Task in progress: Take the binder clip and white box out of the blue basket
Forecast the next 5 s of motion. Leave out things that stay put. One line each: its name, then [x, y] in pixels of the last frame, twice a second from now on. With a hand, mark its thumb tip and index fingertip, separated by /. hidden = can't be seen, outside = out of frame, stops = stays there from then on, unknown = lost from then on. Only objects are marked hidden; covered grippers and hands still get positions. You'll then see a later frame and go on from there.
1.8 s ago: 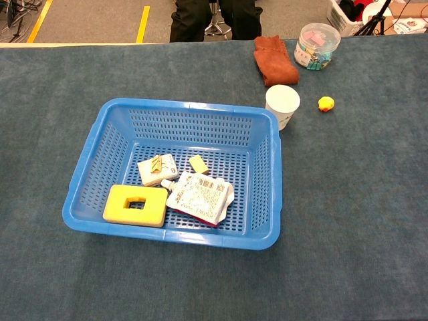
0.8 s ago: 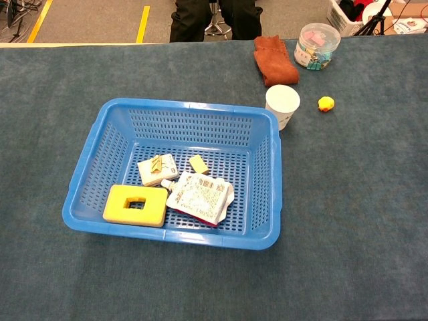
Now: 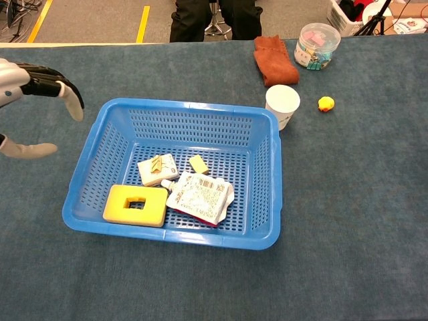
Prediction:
yellow binder clip: [157, 164] [157, 164] [157, 164] [157, 164] [157, 164] [157, 164] [157, 164] [157, 164] [158, 165] [159, 165] [145, 143]
robot hand: [56, 148]/[80, 119] [93, 159]/[115, 134] [114, 173]/[138, 147] [133, 172]/[154, 144] [143, 181]/[165, 153] [148, 175]/[165, 150] [153, 175]/[169, 150] [150, 175]/[163, 153] [152, 176]/[163, 159] [154, 175]/[164, 157] [139, 156]/[148, 136]

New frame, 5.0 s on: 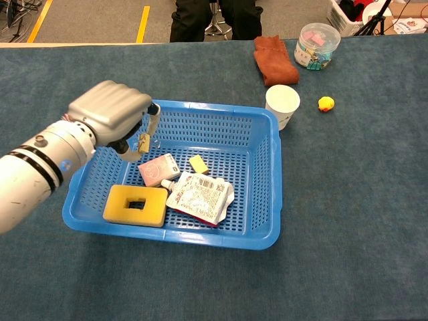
yellow binder clip: [145, 143] [89, 102] [52, 98] [55, 122] [45, 141] [41, 144] stops
robot hand: [139, 156]/[148, 136] [86, 117]/[92, 95] [49, 111]/[54, 90] [47, 125]/[55, 99] [62, 120]/[71, 89] [91, 140]/[105, 111] [115, 161]/[130, 135] [136, 182]/[152, 157] [142, 186]/[163, 154] [149, 186]/[172, 152] [156, 182]/[182, 146]

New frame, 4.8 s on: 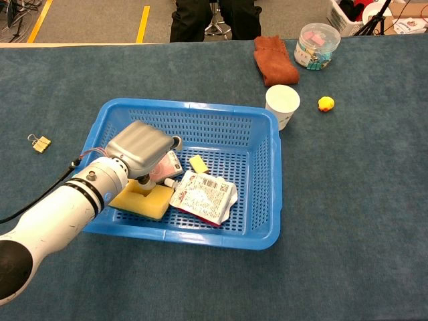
small white and pink box: [162, 167] [163, 167] [163, 167] [163, 167] [163, 167] [163, 169] [161, 171] [158, 173] [156, 157] [145, 118] [98, 89]
yellow sponge with hole: [141, 198] [140, 203] [140, 203] [139, 203] [138, 205] [138, 206] [137, 206] [137, 207] [140, 207] stops
robot hand: [153, 185]/[179, 149] [160, 179]/[186, 141] [152, 175]/[181, 140] [147, 180]/[178, 147] [145, 181]/[178, 150] [143, 183]/[176, 152] [140, 185]/[178, 157] [140, 190]/[177, 164] [139, 176]/[173, 146] [130, 140]/[157, 101] [87, 113]/[107, 69]

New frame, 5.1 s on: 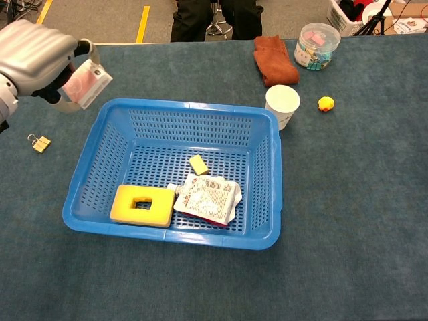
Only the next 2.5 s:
small white and pink box: [87, 84] [58, 115] [96, 144] stops
robot hand: [77, 108]/[96, 64] [45, 134]/[67, 92] [44, 123]/[60, 70] outside outside outside

